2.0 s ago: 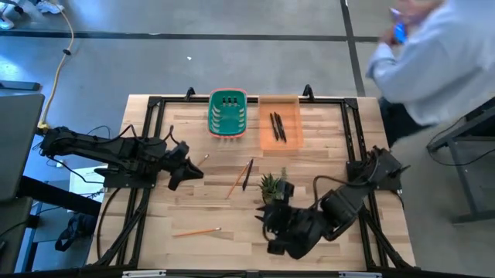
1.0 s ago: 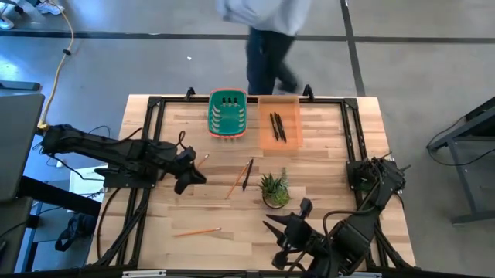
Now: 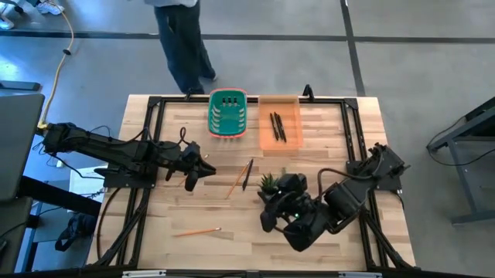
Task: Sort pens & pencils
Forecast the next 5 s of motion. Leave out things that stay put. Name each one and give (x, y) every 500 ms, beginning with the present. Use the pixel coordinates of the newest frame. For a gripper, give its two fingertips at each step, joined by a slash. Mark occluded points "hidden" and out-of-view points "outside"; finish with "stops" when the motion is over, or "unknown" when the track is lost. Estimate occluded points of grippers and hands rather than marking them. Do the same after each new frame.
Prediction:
robot's left gripper: (216, 170)/(216, 173) (214, 170)/(215, 172) (217, 171)/(218, 173) (226, 173)/(226, 175) (226, 173)/(226, 175) (226, 172)/(227, 174) (226, 172)/(227, 174) (226, 172)/(227, 174) (226, 172)/(227, 173) (226, 169)/(227, 171) (224, 168)/(224, 170)
robot's right gripper: (258, 190)/(261, 187) (264, 190)/(267, 187) (272, 182)/(275, 179) (284, 176)/(287, 174) (300, 168)/(303, 164) (317, 171)/(320, 166) (331, 174)/(332, 168) (341, 214)/(339, 207) (367, 233)/(362, 227) (338, 157)/(337, 151) (320, 129)/(322, 126)

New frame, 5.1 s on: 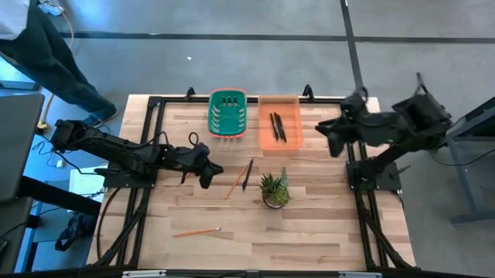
robot's left gripper: (222, 169)/(223, 171) (214, 173)/(214, 175) (203, 170)/(203, 172) (198, 168)/(198, 170) (197, 167)/(198, 170) (196, 168)/(197, 170) (197, 165)/(198, 168) (198, 164)/(198, 166) (198, 163)/(199, 165) stops
robot's right gripper: (315, 127)/(317, 125) (290, 129)/(294, 127) (269, 135)/(272, 134) (257, 140)/(261, 139) (252, 146)/(256, 145) (250, 153)/(253, 151) (249, 155)/(252, 153) (247, 159)/(251, 158) stops

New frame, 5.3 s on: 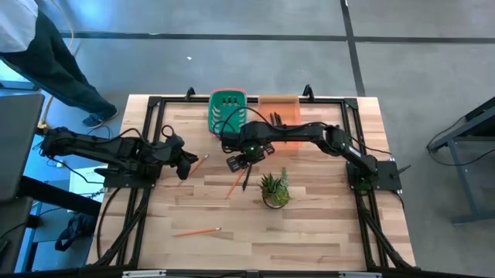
robot's right gripper: (246, 166)/(253, 163) (247, 167)/(254, 164) (248, 168)/(254, 165) (248, 171)/(255, 168) (248, 171)/(255, 168) (248, 169)/(253, 168) (247, 174)/(252, 173) stops

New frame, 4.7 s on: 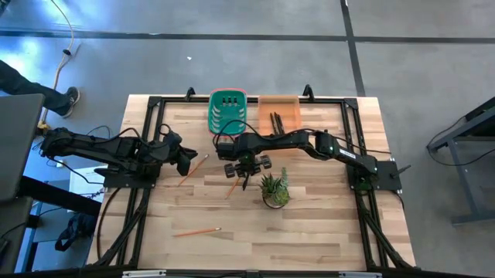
black pen: (247, 175) (247, 175) (247, 175) (247, 175) (248, 175) (248, 175) (248, 174) (248, 171) (247, 167) (246, 163) (245, 159)
robot's right gripper: (246, 177)/(251, 176) (246, 177)/(251, 176) (245, 178)/(250, 176) (245, 179)/(250, 178) (247, 179)/(250, 178) (249, 178)/(249, 178) (250, 176)/(250, 176) (250, 175)/(250, 175) (246, 165)/(246, 165) (245, 164)/(245, 164) (245, 161)/(245, 161)

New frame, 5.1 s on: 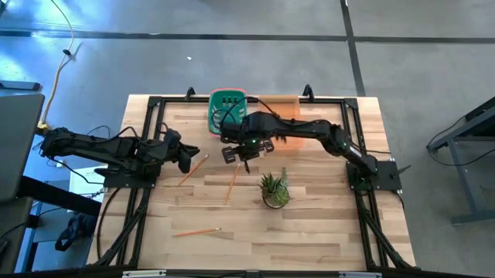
black pen: (244, 158) (247, 149) (258, 145) (262, 139) (264, 136) (266, 133) (268, 130) (281, 128) (292, 133) (289, 127) (286, 122)
robot's right gripper: (245, 160)/(245, 160) (247, 149)/(247, 149) (260, 146)/(260, 146) (262, 139)/(262, 139) (263, 136)/(263, 136) (264, 130)/(264, 130) (264, 127)/(264, 127) (282, 128)/(282, 128) (293, 134)/(293, 134) (289, 129)/(289, 129) (285, 123)/(285, 123)

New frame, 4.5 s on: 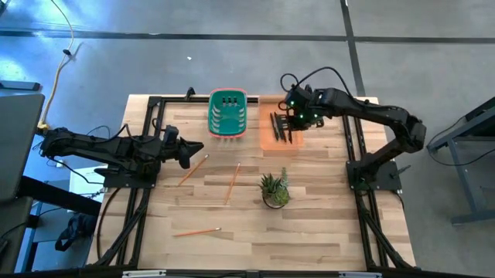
robot's right gripper: (289, 129)/(289, 129) (285, 123)/(285, 123) (285, 122)/(285, 122) (283, 125)/(283, 125) (285, 124)/(285, 124) (284, 124)/(284, 124) (280, 125)/(284, 124) (277, 121)/(281, 121) (265, 115)/(269, 113) (255, 121)/(258, 116) (261, 150)/(263, 143)

